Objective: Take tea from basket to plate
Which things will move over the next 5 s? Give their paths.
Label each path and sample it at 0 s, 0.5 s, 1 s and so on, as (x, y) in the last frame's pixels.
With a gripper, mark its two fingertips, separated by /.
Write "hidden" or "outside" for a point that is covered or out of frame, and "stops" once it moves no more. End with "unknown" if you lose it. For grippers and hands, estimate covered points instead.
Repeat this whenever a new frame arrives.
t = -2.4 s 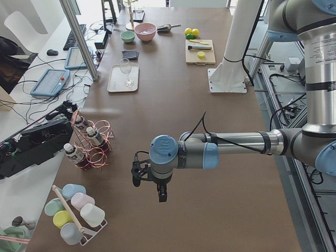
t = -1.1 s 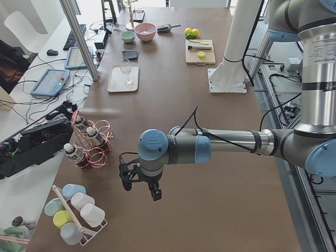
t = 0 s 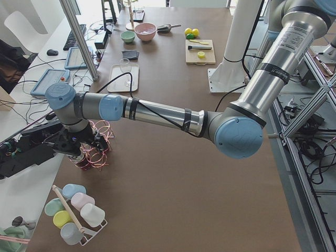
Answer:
copper wire basket: (93, 143) (93, 143) (93, 143) (93, 143) (93, 141) (93, 139) (95, 136) (121, 115) (138, 99) (155, 84) (168, 73)
tea bottle with white cap: hidden hidden hidden (82, 124) (82, 123) (82, 121) (83, 118) (108, 100) (127, 85) (145, 70) (159, 59)
tea bottle with white cap: (97, 139) (97, 139) (97, 139) (97, 139) (97, 137) (97, 135) (99, 132) (126, 111) (143, 95) (160, 79) (173, 68)
tea bottle with white cap: (77, 156) (77, 156) (77, 156) (77, 156) (77, 154) (77, 152) (79, 149) (110, 129) (128, 111) (146, 93) (159, 80)
left gripper: (98, 151)/(107, 146) (91, 144)/(99, 139) (84, 137)/(92, 133) (78, 129)/(84, 126) (78, 123)/(83, 120) (78, 116)/(82, 114) (79, 108)/(82, 106) (104, 81)/(108, 80) (127, 65)/(130, 64) (149, 49)/(152, 48) (165, 38)/(169, 37)

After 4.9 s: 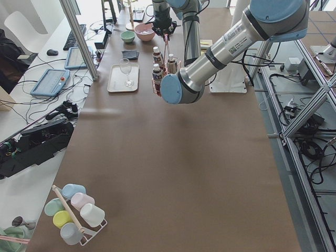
copper wire basket: (167, 73) (169, 72) (172, 71) (174, 71) (174, 70) (175, 70) (175, 69) (175, 69) (176, 69) stops
tea bottle with white cap: (159, 59) (162, 58) (165, 58) (167, 57) (168, 57) (168, 57) (169, 58) (169, 57) (170, 57) stops
tea bottle with white cap: (172, 68) (175, 67) (177, 67) (179, 67) (179, 66) (180, 66) (180, 66) (181, 66) (182, 65) stops
tea bottle with white cap: (159, 80) (161, 79) (164, 78) (166, 78) (167, 77) (167, 76) (167, 77) (167, 76) (169, 76) stops
left gripper: (164, 38)/(168, 37) (166, 39)/(170, 38) (169, 39)/(172, 39) (170, 40)/(173, 39) (171, 40)/(174, 39) (172, 39)/(175, 39) (173, 40)/(176, 40) (173, 40)/(176, 40) (175, 40)/(178, 39) stops
right gripper: outside outside outside (159, 35)/(169, 38) (161, 37)/(171, 39) (162, 39)/(172, 40) (163, 41)/(173, 42) (163, 41)/(173, 42) (162, 42)/(173, 43) (160, 43)/(172, 45) (160, 44)/(171, 46)

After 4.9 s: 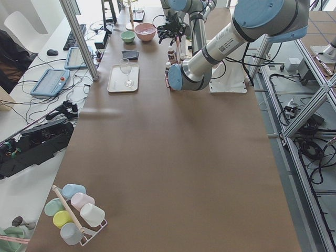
copper wire basket: (178, 69) (178, 69) (178, 69) (178, 69) (178, 69) (178, 68) (179, 68) (178, 68) (173, 72) (163, 89) (151, 114)
tea bottle with white cap: (172, 57) (173, 57) (173, 57) (173, 57) (172, 53) (171, 49) (167, 41) (161, 35) (148, 36) hidden hidden
tea bottle with white cap: (183, 65) (183, 65) (184, 65) (184, 65) (184, 65) (184, 65) (185, 63) (184, 64) (179, 68) (168, 85) (155, 111)
tea bottle with white cap: (170, 75) (170, 75) (171, 75) (171, 75) (171, 75) (171, 75) (172, 74) (171, 75) (165, 79) (152, 97) (136, 122)
left gripper: (176, 40)/(180, 40) (177, 40)/(180, 40) (177, 40)/(180, 40) (177, 40)/(181, 39) (177, 39)/(181, 39) (177, 38)/(181, 38) (178, 38)/(181, 37) (178, 38)/(181, 38) (172, 42)/(175, 41) (160, 59)/(164, 58) (145, 84)/(148, 83)
right gripper: (159, 44)/(171, 45) (162, 46)/(172, 47) (164, 47)/(173, 48) (166, 49)/(174, 49) (166, 44)/(172, 44) (166, 38)/(171, 38) (161, 29)/(166, 29) (154, 22)/(160, 23) (142, 23)/(147, 24) (135, 27)/(139, 28) (130, 34)/(135, 35)

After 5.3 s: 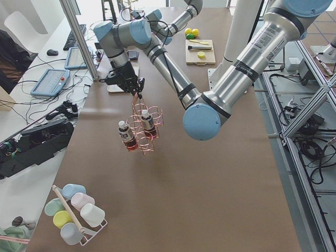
copper wire basket: (144, 127) (134, 137) (124, 148) (115, 157) (116, 151) (117, 146) stops
tea bottle with white cap: (149, 124) (140, 136) (131, 147) (122, 158) (123, 152) (123, 146) stops
tea bottle with white cap: (128, 136) (117, 148) (106, 160) (95, 171) (97, 164) (98, 158) stops
left gripper: (136, 97)/(140, 96) (124, 111)/(128, 110) (111, 124)/(115, 123) (99, 137)/(103, 136) (94, 136)/(104, 135) (93, 135)/(109, 134) (125, 143)/(134, 139) (152, 153)/(155, 147) (163, 169)/(165, 163) (169, 180)/(171, 174) (167, 182)/(168, 176)
right gripper: (128, 38)/(132, 39) (127, 41)/(132, 42) (127, 43)/(132, 45) (127, 46)/(131, 47) (126, 44)/(132, 48) (126, 43)/(135, 48) (136, 42)/(145, 46) (146, 39)/(155, 43) (153, 32)/(160, 34) (158, 26)/(164, 27) (159, 23)/(164, 24)

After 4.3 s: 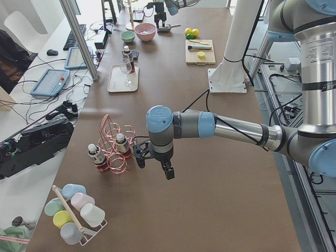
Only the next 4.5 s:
left gripper: (170, 179)/(172, 174) (168, 181)/(169, 176) (166, 183)/(166, 178) (167, 184)/(167, 178) (167, 184)/(167, 179) (168, 185)/(168, 179) (169, 187)/(169, 181) (169, 189)/(169, 184) (172, 193)/(174, 187) (178, 198)/(182, 193)

